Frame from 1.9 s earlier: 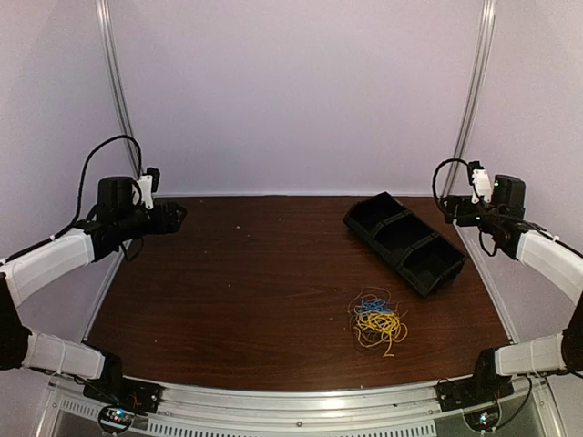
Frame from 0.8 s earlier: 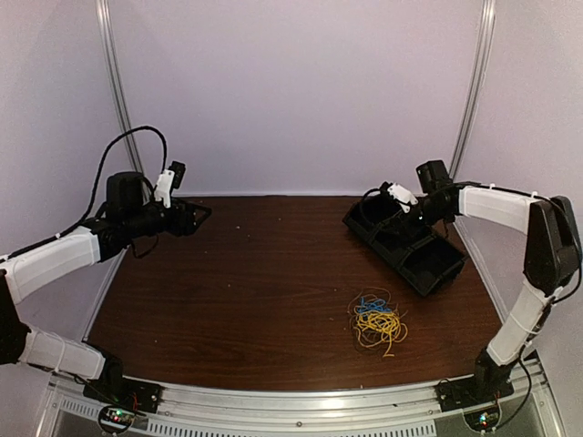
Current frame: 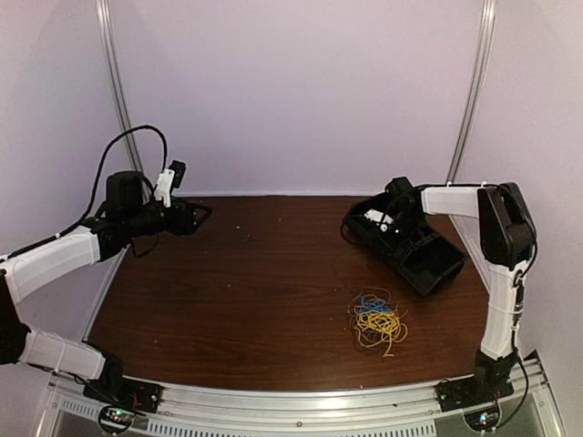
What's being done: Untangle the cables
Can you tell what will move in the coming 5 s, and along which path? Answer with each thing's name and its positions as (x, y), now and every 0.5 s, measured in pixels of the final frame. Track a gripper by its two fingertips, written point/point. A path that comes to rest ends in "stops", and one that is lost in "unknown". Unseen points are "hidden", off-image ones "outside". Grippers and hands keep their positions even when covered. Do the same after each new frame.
black three-compartment bin: (404, 243) (384, 241) (350, 252) (345, 249) stops
yellow cable: (380, 328) (380, 328) (380, 328) (380, 328) (380, 328) (380, 328) (346, 323) (310, 322) (294, 329) (280, 334) (280, 335)
blue cable: (373, 307) (373, 307) (373, 307) (373, 307) (373, 307) (373, 307) (342, 304) (311, 303) (297, 307) (286, 310) (284, 310)
thin grey cable: (372, 308) (372, 308) (372, 308) (372, 308) (372, 308) (372, 308) (342, 306) (313, 306) (303, 307) (294, 309) (293, 310)
thin grey cable: (370, 311) (370, 311) (370, 311) (370, 311) (370, 311) (370, 311) (339, 309) (309, 309) (299, 312) (290, 314) (289, 314)
left gripper: (212, 210)/(210, 213) (212, 210)/(210, 213) (213, 210)/(211, 213) (213, 210)/(211, 213) (223, 216)/(221, 218) (259, 255)/(267, 268) (257, 275)/(276, 294) (248, 278)/(266, 291) (267, 292)/(277, 302) (284, 306)/(288, 311) (287, 310)/(290, 316)
right gripper: (383, 244)/(390, 249) (370, 252)/(377, 256) (347, 273)/(356, 275) (341, 271)/(351, 273) (365, 260)/(374, 266) (392, 292)/(401, 299) (360, 313)/(370, 319) (332, 299)/(341, 307) (337, 289)/(342, 300) (337, 284)/(339, 298) (316, 304)/(318, 320)

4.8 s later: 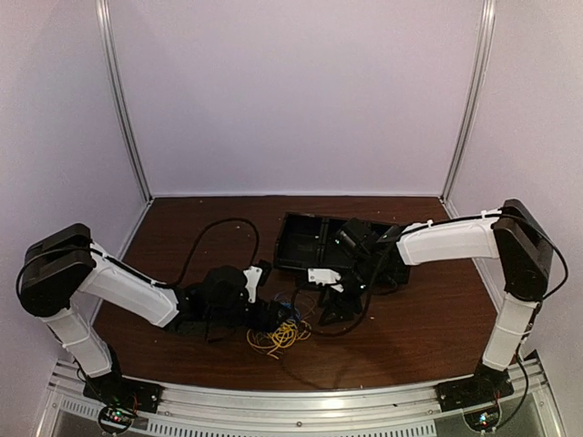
yellow cable: (280, 335) (280, 335) (291, 324) (305, 305) (299, 302) (299, 309) (299, 311) (288, 316) (270, 323) (261, 321) (251, 319)
blue cable: (284, 310) (285, 310) (289, 300) (288, 288) (275, 296) (271, 301) (270, 305) (266, 306) (254, 308) (242, 310) (230, 313)
thin grey cable: (293, 310) (293, 310) (300, 275) (305, 221) (305, 228) (306, 205) (325, 163) (362, 133) (390, 120) (379, 187) (368, 253)
thin grey cable: (289, 314) (289, 314) (291, 305) (292, 291) (287, 293) (286, 298) (286, 300) (279, 302) (265, 306) (255, 305) (245, 303)
left gripper: (287, 310)/(291, 316) (286, 311)/(289, 316) (285, 310)/(288, 315) (283, 298)/(284, 303) (265, 270)/(278, 283) (295, 275)/(306, 283) (316, 278)/(316, 285) (307, 286)/(305, 293) (286, 295)/(283, 302) (268, 285)/(262, 299) (251, 275)/(241, 296)
right gripper: (318, 304)/(320, 323) (312, 303)/(314, 312) (313, 232)/(316, 236) (321, 132)/(322, 137) (318, 159)/(319, 163) (323, 129)/(324, 133) (354, 72)/(355, 75) outside outside outside outside

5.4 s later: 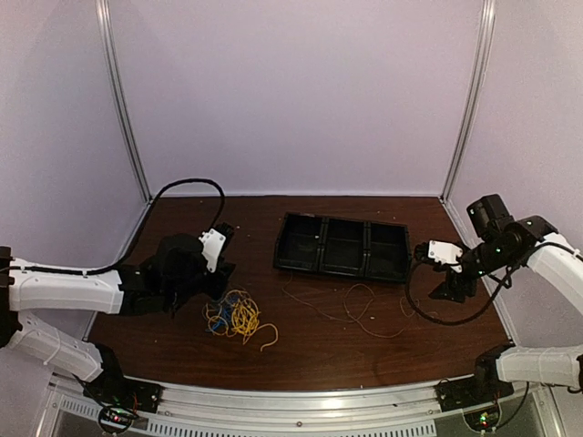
thin grey cable: (358, 311) (362, 313) (363, 314) (363, 314) (363, 313) (362, 284) (329, 210) (321, 187) (312, 164) (310, 166) (305, 157)
left gripper: (235, 266)/(223, 294) (241, 271)/(234, 288) (240, 274)/(238, 279) (234, 267)/(232, 271) (234, 265)/(232, 268) (236, 261)/(234, 264) (239, 259)/(237, 263) (240, 261)/(238, 265) (241, 263)/(239, 268) stops
right gripper: (429, 294)/(431, 297) (371, 297)/(372, 304) (350, 302)/(349, 321) (347, 318)/(348, 327) (343, 319)/(346, 323) (333, 265)/(335, 268) (324, 165)/(325, 169) (314, 129)/(315, 133) (303, 92)/(304, 96) (293, 104)/(294, 108) (289, 94)/(290, 98)

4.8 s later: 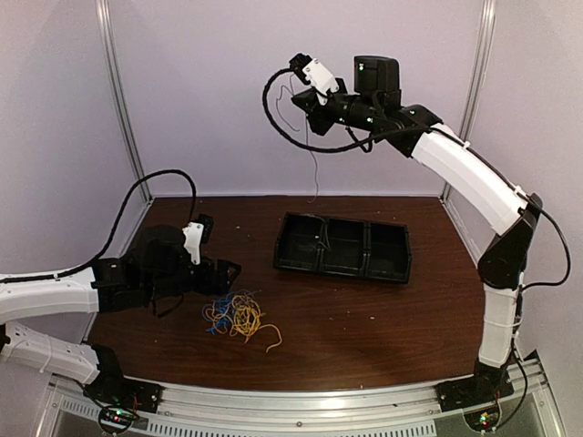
thin grey cable: (307, 160) (301, 151) (292, 174) (292, 173) (285, 165) (288, 191) (294, 219) (298, 226) (299, 236) (299, 247) (300, 247)
left gripper: (241, 267)/(240, 270) (242, 268)/(240, 271) (238, 268)/(237, 272) (238, 270)/(237, 274) (238, 270)/(237, 274) (237, 275)/(236, 278) (237, 278)/(235, 282) (238, 279)/(236, 283) stops
right gripper: (291, 97)/(291, 101) (285, 87)/(286, 90) (274, 114)/(275, 118) (272, 110)/(273, 114) (269, 102)/(270, 105) (277, 141)/(277, 144) (288, 178)/(289, 181) (297, 188)/(297, 192) (298, 200)/(299, 204) (293, 222)/(295, 227) (293, 221)/(300, 231)

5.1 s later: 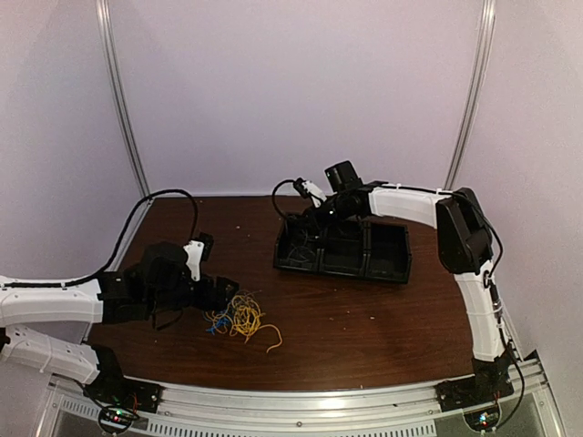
thin grey cable: (236, 302) (236, 302) (236, 302) (236, 302) (236, 302) (236, 303) (236, 305) (236, 304) (236, 299) (235, 290) (235, 288)
left gripper: (239, 284)/(238, 288) (240, 284)/(238, 288) (240, 283)/(238, 286) (240, 278)/(238, 281) (246, 286)/(244, 290) (248, 296)/(245, 301) (243, 297)/(240, 302) (244, 296)/(241, 302) (245, 290)/(243, 295) (245, 275)/(244, 279) (240, 255)/(238, 258)
right gripper: (293, 221)/(301, 231) (295, 219)/(304, 233) (299, 218)/(309, 233) (311, 220)/(317, 233) (295, 262)/(297, 275) (272, 286)/(270, 300) (258, 288)/(257, 297) (253, 287)/(254, 291) (248, 267)/(250, 271) (242, 222)/(243, 227) (242, 217)/(243, 222)

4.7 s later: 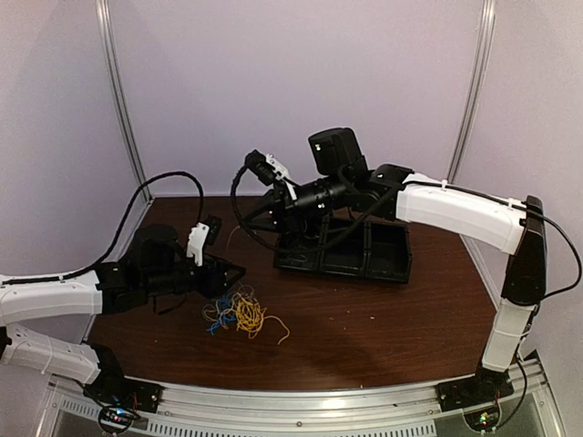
yellow cable: (249, 316) (249, 316) (240, 307) (231, 300) (230, 296) (246, 312) (262, 314) (263, 322) (261, 329) stops
blue cable: (220, 314) (220, 314) (217, 313) (217, 318) (218, 319) (224, 318) (233, 320) stops
thin grey cable: (235, 289) (234, 287) (226, 252) (214, 222) (209, 202) (193, 202) (187, 195) (195, 194) (199, 186) (210, 178) (159, 195)
left gripper: (246, 269)/(244, 272) (236, 248)/(235, 251) (221, 192)/(221, 197) (209, 150)/(209, 154) (202, 126)/(203, 131) (131, 21)/(135, 22) (103, 0)/(106, 3) (130, 34)/(133, 38) (128, 30)/(131, 32) outside outside
right gripper: (241, 219)/(242, 224) (242, 216)/(243, 221) (259, 236)/(261, 252) (248, 258)/(250, 279) (234, 277)/(235, 283) (259, 301)/(262, 304) (273, 304)/(277, 308) (279, 298)/(282, 302) (290, 302)/(293, 306) (327, 304)/(331, 307) (372, 298)/(376, 302)

